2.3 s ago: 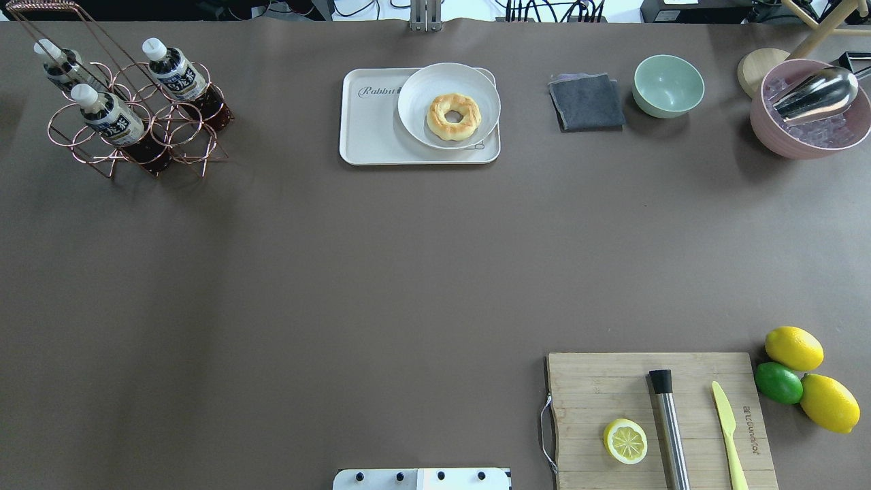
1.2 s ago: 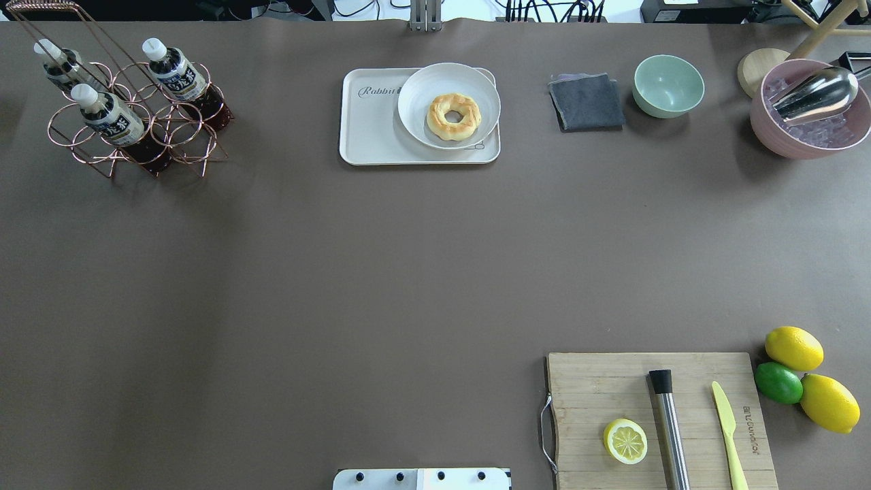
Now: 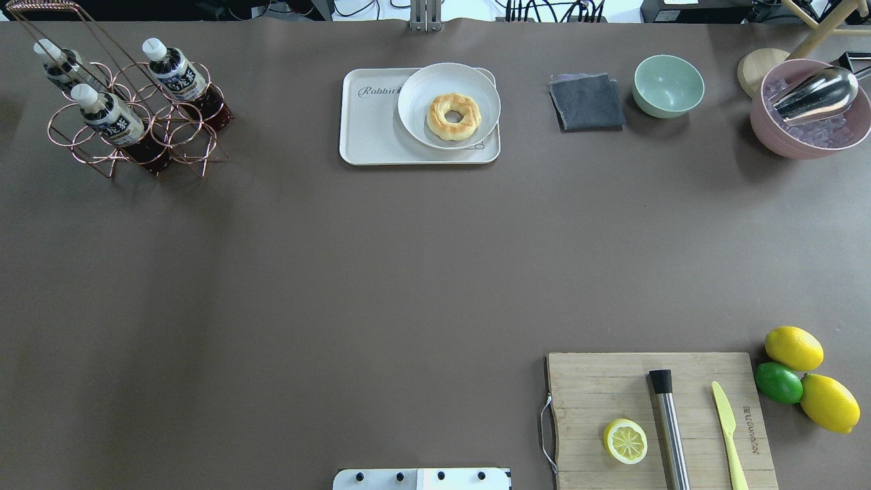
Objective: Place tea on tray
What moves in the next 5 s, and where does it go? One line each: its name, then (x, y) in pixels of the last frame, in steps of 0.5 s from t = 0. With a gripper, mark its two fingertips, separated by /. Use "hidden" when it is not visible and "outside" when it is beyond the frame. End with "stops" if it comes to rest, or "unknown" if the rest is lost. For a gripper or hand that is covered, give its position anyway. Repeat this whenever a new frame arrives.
robot's left gripper: outside outside outside outside (1, 89)/(59, 97) (49, 82)/(105, 89) (63, 80)/(115, 87) (71, 80)/(116, 86) (70, 84)/(114, 91) (75, 91)/(106, 96) (82, 84)/(100, 87)

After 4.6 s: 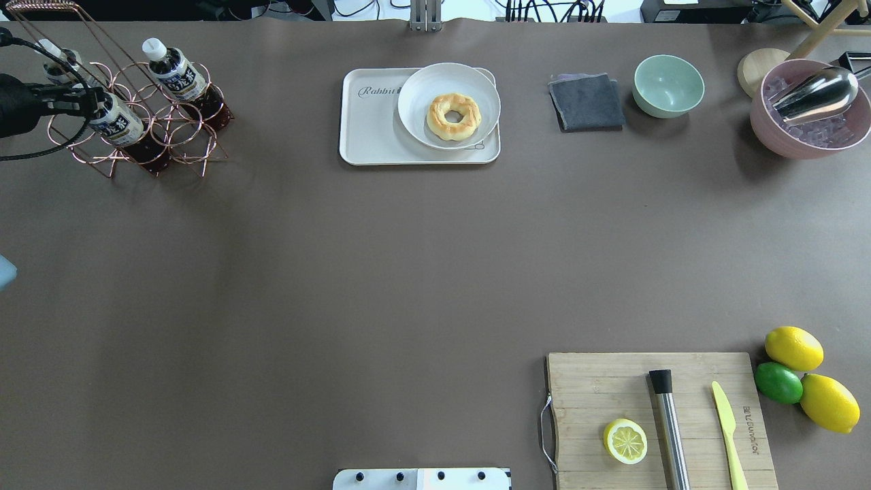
tea bottle with white cap: (124, 131) (125, 122) (110, 106) (92, 87) (136, 92) (268, 146) (369, 212) (418, 256) stops
robot's left gripper: (78, 91)/(104, 95) (81, 82)/(99, 85) (68, 65)/(87, 69) (21, 27)/(43, 31) (75, 26)/(97, 31) (233, 82)/(255, 89) (360, 170)/(381, 178) (403, 216)/(424, 224) (406, 220)/(427, 228) (409, 222)/(429, 229) (400, 217)/(438, 231)
robot's right gripper: outside outside outside outside outside outside (817, 133)/(850, 101) (799, 138)/(831, 105) stops

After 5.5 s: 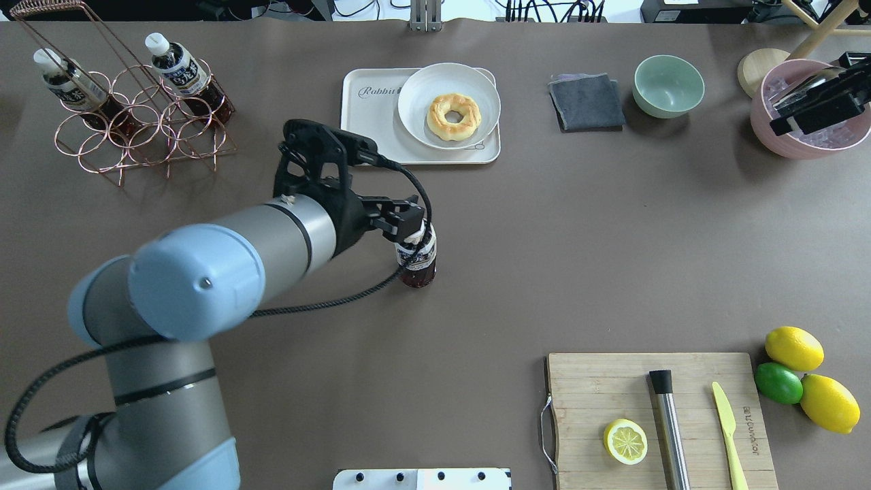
tea bottle with white cap: (415, 252) (415, 252) (415, 252) (415, 252) (415, 252) (415, 252) (415, 251) (412, 247) (405, 206) (392, 131) (375, 99)
robot's left gripper: (352, 182)/(412, 202) (217, 142)/(273, 158) (45, 165)/(96, 181) outside/(0, 207) outside outside outside outside outside outside outside
robot's right gripper: (777, 129)/(811, 98) (671, 121)/(709, 97) (537, 151)/(584, 130) (432, 192)/(488, 170) (393, 237)/(451, 213) (384, 234)/(440, 213) (393, 230)/(439, 213) (396, 222)/(420, 213) (391, 190)/(412, 183) (379, 91)/(401, 86) (346, 43)/(367, 39)

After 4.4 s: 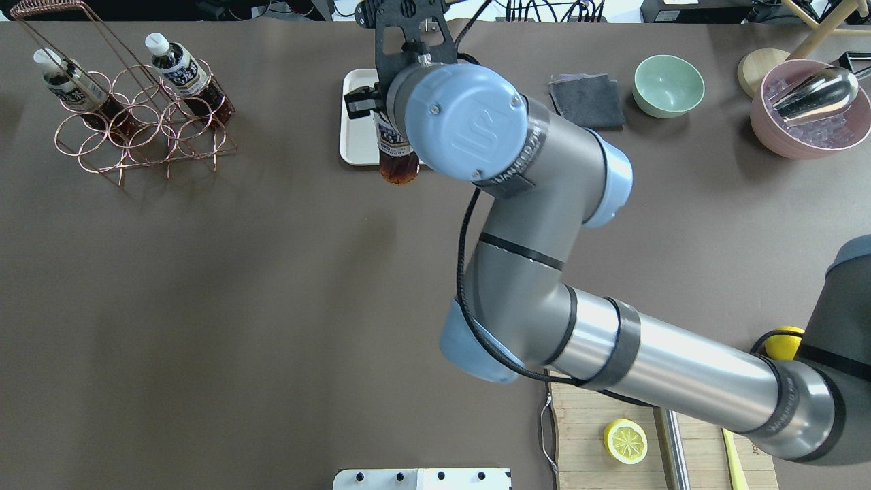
tea bottle with white cap: (395, 135) (377, 104) (370, 87) (376, 92) stops
robot's right gripper: (383, 103)/(405, 97) (348, 46)/(369, 41) (345, 44)/(364, 40) (352, 51)/(371, 47) (352, 53)/(372, 49) (330, 51)/(383, 42) (370, 59)/(424, 56) (506, 88)/(559, 92) (660, 141)/(717, 140) (770, 203)/(831, 205) outside

